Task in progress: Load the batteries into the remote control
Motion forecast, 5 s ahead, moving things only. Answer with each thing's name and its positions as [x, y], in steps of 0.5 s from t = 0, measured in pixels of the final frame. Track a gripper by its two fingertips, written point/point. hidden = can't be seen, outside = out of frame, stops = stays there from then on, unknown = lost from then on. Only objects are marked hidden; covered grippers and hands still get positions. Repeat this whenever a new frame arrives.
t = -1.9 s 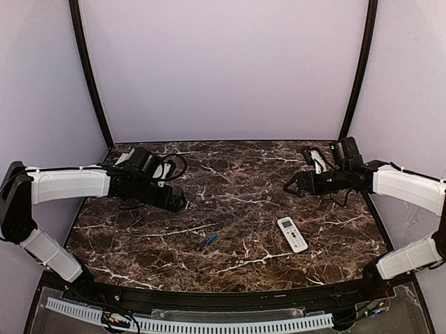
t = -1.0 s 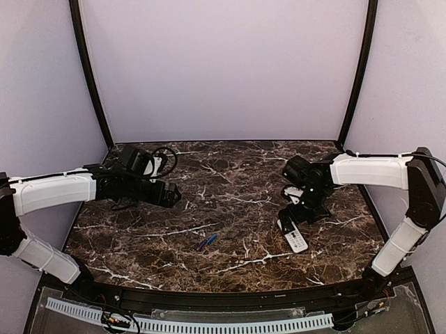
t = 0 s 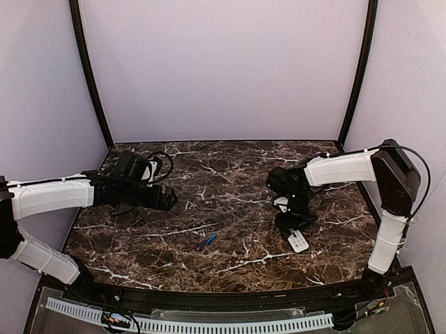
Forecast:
white remote control: [293, 235] [271, 191] [252, 152] [238, 142] [232, 142] [224, 148] [226, 165] [234, 177] [236, 179] stops
grey battery cover: hidden hidden hidden hidden hidden hidden [220, 173] [224, 178] stops
left gripper: [176, 202]/[178, 198] [179, 190]/[180, 188] [206, 184]/[204, 181] [231, 173]/[224, 169] [232, 165]/[221, 159] [224, 159]/[215, 151] [215, 174]/[209, 162] [219, 187]/[215, 172] [221, 189]/[217, 172] stops
right gripper: [285, 235]/[299, 230] [262, 192]/[275, 186] [244, 150]/[253, 147] [229, 141]/[238, 138] [223, 142]/[233, 138] [238, 139]/[243, 135] [247, 152]/[246, 146] [248, 173]/[244, 163] [249, 183]/[245, 170] [249, 182]/[244, 170] [248, 179]/[243, 169]

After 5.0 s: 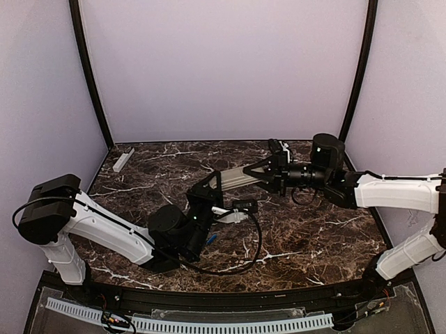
white remote control: [238, 179] [254, 159] [265, 173] [260, 197] [258, 203] [256, 203] [255, 203] [254, 202] [254, 201] [260, 202] [264, 200]
grey battery cover: [227, 180] [243, 159] [255, 174] [250, 197] [248, 205] [247, 205] [246, 204] [245, 204] [244, 203] [238, 212] [226, 219]
left gripper: [222, 189]/[219, 171] [199, 178]/[201, 163] [211, 182]/[208, 179] [236, 203]/[233, 198] [251, 204]/[249, 200] [252, 203]/[251, 198] [252, 200]/[251, 196] [251, 200]/[250, 196] [249, 199]/[248, 196] [251, 191]/[249, 188] [234, 201]/[234, 198]
right gripper: [248, 179]/[243, 169] [266, 159]/[262, 152] [273, 174]/[270, 168] [269, 197]/[266, 191] [267, 203]/[263, 198] [265, 203]/[262, 197] [263, 202]/[260, 197] [262, 202]/[259, 197] [262, 201]/[259, 196] [265, 202]/[262, 197] [269, 201]/[266, 195]

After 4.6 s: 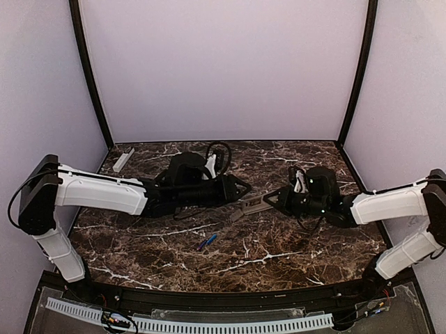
white remote control: [262, 202] [264, 199] [267, 196] [263, 207] [262, 211] [262, 215] [262, 217] [263, 217] [264, 218] [266, 220] [268, 224]
grey battery cover: [236, 216] [223, 220] [209, 224] [208, 225] [208, 225] [208, 225] [208, 225] [208, 225] [208, 225] [208, 225] hidden
left gripper: [252, 189]/[249, 186] [228, 206]/[228, 202] [204, 224]/[207, 219] [193, 247]/[198, 241] [198, 250]/[205, 243] [198, 252]/[205, 243] [195, 251]/[203, 243] [194, 249]/[202, 241] [196, 245]/[203, 239] [200, 243]/[207, 237] [207, 244]/[215, 237]
right gripper: [266, 202]/[263, 197] [270, 200]/[266, 194] [273, 197]/[269, 192] [272, 207]/[268, 201] [271, 210]/[267, 205] [270, 215]/[267, 209] [270, 216]/[267, 210] [271, 217]/[267, 211] [272, 217]/[268, 211] [273, 218]/[270, 213] [274, 222]/[271, 217]

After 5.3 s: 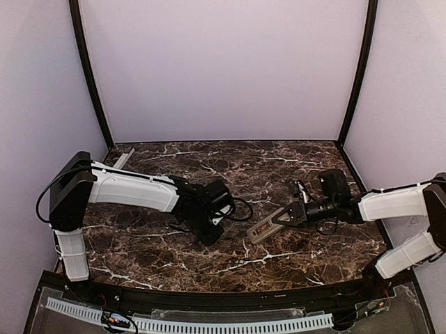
white remote control: [268, 225] [267, 229] [265, 231] [260, 232] [254, 236] [252, 236] [249, 237] stops
blue battery: hidden hidden hidden [240, 229] [241, 237] stops
left gripper: [208, 246]/[217, 239] [208, 245]/[216, 239] [218, 240]/[224, 234] [234, 235]/[239, 228] [237, 242]/[242, 235] [238, 242]/[244, 236] [238, 243]/[245, 236] [238, 241]/[246, 234] [237, 239]/[244, 233] [223, 230]/[222, 226] [216, 243]/[217, 231]
right gripper: [275, 223]/[272, 218] [274, 227]/[271, 222] [273, 229]/[269, 224] [268, 230]/[265, 224] [263, 233]/[259, 227] [261, 234]/[257, 228] [259, 235]/[255, 229] stops

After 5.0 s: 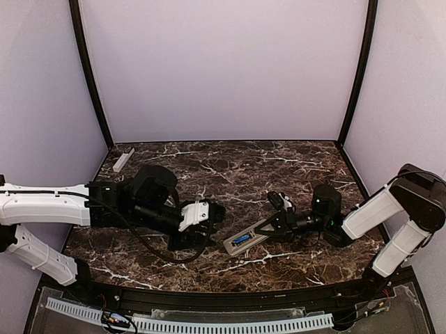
white remote control: [247, 237] [247, 241] [249, 241] [250, 241] [250, 241] [250, 239] [250, 238] [250, 239] [251, 240] [248, 241] [250, 247]
blue battery: [241, 239] [242, 243] [243, 243] [243, 243] [243, 242] [244, 240] [245, 238] [245, 239] [244, 240] [241, 243] [244, 249]
left gripper: [215, 244]/[217, 231] [224, 248]/[224, 243] [232, 244]/[231, 239] [238, 242]/[236, 238] [240, 242]/[239, 238] [241, 243]/[242, 238] [241, 244]/[245, 239] [242, 245]/[246, 239] [236, 243]/[236, 238] [222, 251]/[221, 247] [224, 261]/[225, 257]

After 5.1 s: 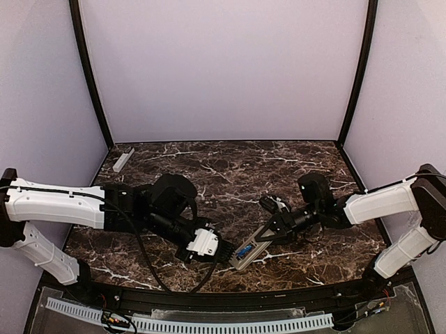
white remote control: [250, 248] [249, 251] [249, 251] [248, 252] [246, 251] [249, 231] [257, 204] [267, 197] [278, 184] [294, 177] [296, 187]
blue battery: [245, 250] [245, 252] [245, 252] hidden hidden [244, 235] [249, 210] [253, 212] [253, 219] [252, 222] hidden
left gripper: [225, 262]/[226, 258] [231, 263]/[232, 259] [232, 264]/[233, 260] [233, 264]/[234, 260] [233, 264]/[235, 260] [233, 242]/[232, 238] [222, 226]/[220, 222] [220, 229]/[219, 225] [222, 228]/[221, 224] [236, 227]/[242, 220] [246, 230]/[253, 222]
right gripper: [259, 242]/[254, 237] [256, 245]/[252, 240] [255, 245]/[251, 240] [255, 246]/[250, 241] [254, 246]/[250, 241] [255, 228]/[251, 223] [259, 206]/[254, 201] [267, 203]/[260, 198] [278, 190]/[272, 184] [296, 179]/[293, 173] [299, 188]/[295, 183]

